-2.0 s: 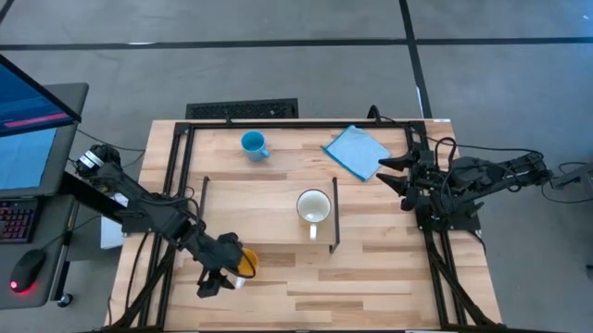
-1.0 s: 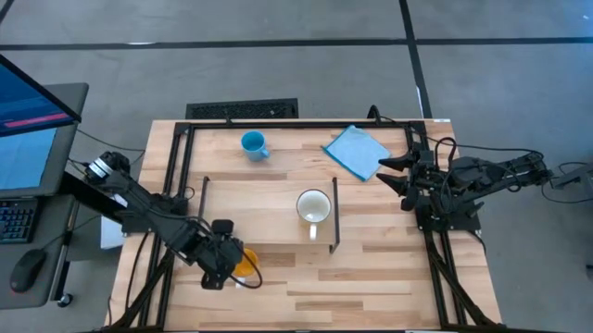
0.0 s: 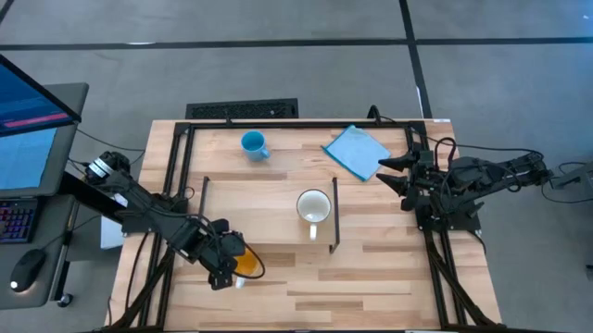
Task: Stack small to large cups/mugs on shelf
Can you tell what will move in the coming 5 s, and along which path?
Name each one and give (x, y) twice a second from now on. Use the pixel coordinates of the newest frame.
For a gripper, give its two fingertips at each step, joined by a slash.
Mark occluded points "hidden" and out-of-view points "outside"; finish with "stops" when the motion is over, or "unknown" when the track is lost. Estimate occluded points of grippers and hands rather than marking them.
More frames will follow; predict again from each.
robot's left gripper: (235, 252)/(236, 266) (233, 251)/(236, 265) (236, 250)/(239, 260) (239, 254)/(241, 263) (243, 255)/(245, 263) (245, 254)/(247, 262) (246, 254)/(247, 262) (246, 254)/(247, 262) (247, 257)/(249, 265) stops

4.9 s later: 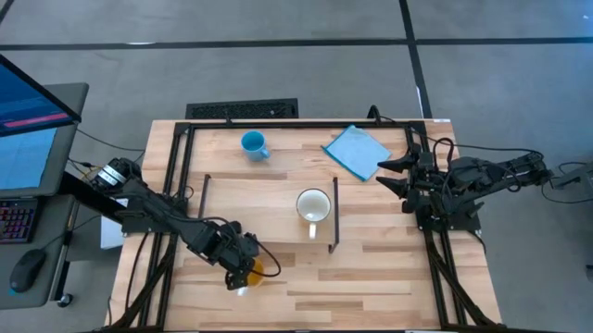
white mug with orange interior: (249, 273) (247, 276) (245, 278) (245, 281) (243, 281) (243, 270) (263, 222) (271, 211) stops
robot's left gripper: (248, 258)/(249, 261) (248, 260)/(248, 261) (243, 262)/(243, 262) (245, 262)/(245, 262) (246, 269)/(246, 269) (244, 253)/(244, 253) (254, 199)/(254, 199) (264, 199)/(264, 199) stops

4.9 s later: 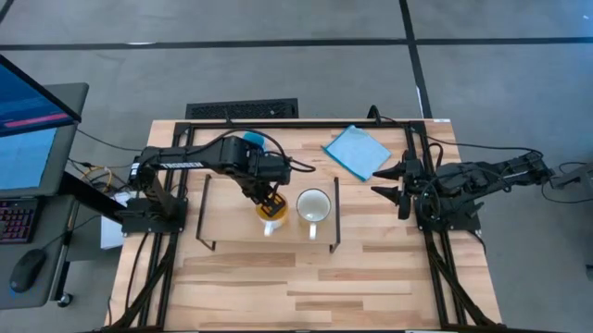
robot's left gripper: (264, 197)/(264, 197) (264, 196)/(264, 196) (266, 192)/(266, 192) (266, 193)/(266, 193) (267, 196)/(267, 196) (267, 197)/(267, 197) (265, 196)/(269, 200) (265, 195)/(270, 200) (263, 196)/(271, 204) (266, 190)/(277, 201) (264, 158)/(272, 171)

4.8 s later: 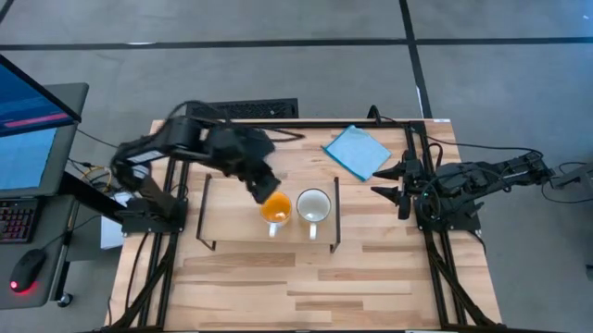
robot's left gripper: (271, 169)/(279, 182) (257, 143)/(263, 158) (229, 113)/(234, 131) (209, 110)/(213, 128) (210, 113)/(218, 127) (211, 110)/(221, 119) (226, 105)/(234, 111) (232, 111)/(240, 115) (229, 111)/(237, 114) (240, 125)/(249, 128) (238, 123)/(248, 127)
robot's right gripper: (371, 188)/(373, 174) (371, 186)/(373, 172) (370, 180)/(373, 167) (370, 167)/(375, 155) (370, 163)/(376, 152) (369, 164)/(374, 153) (363, 167)/(369, 155) (364, 167)/(369, 155) (364, 164)/(370, 153) stops

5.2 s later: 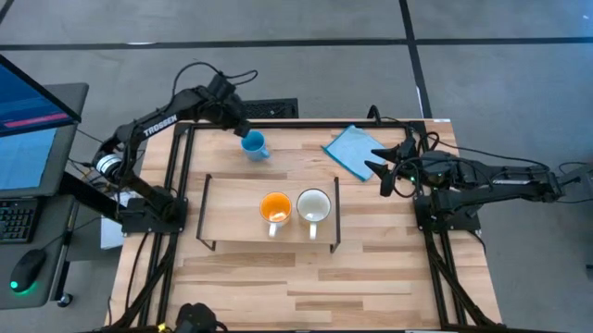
robot's left gripper: (238, 125)/(248, 129) (240, 134)/(250, 138) (241, 136)/(251, 140) (242, 135)/(252, 141) (242, 137)/(251, 143) (242, 138)/(251, 142) (244, 139)/(249, 141) (244, 139)/(248, 142) (246, 140)/(246, 140) (247, 141)/(247, 141) (246, 146)/(246, 146)

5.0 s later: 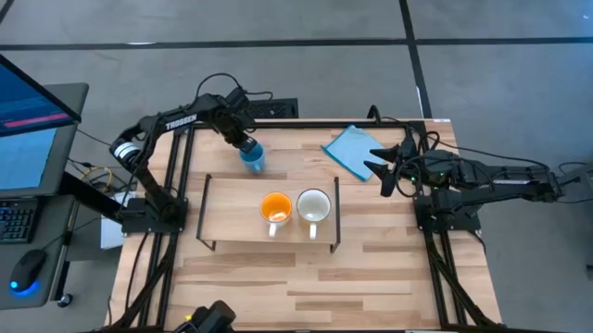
blue mug: (252, 156) (248, 146) (238, 138) (242, 142) (236, 169) (230, 193) (232, 203) (236, 207) stops
robot's left gripper: (246, 146)/(246, 146) (242, 133)/(242, 133) (230, 125)/(230, 125) (233, 128)/(233, 128) (224, 148)/(224, 148) (223, 176)/(223, 176) (224, 186)/(224, 186) (230, 191)/(230, 191) (231, 191)/(231, 191) stops

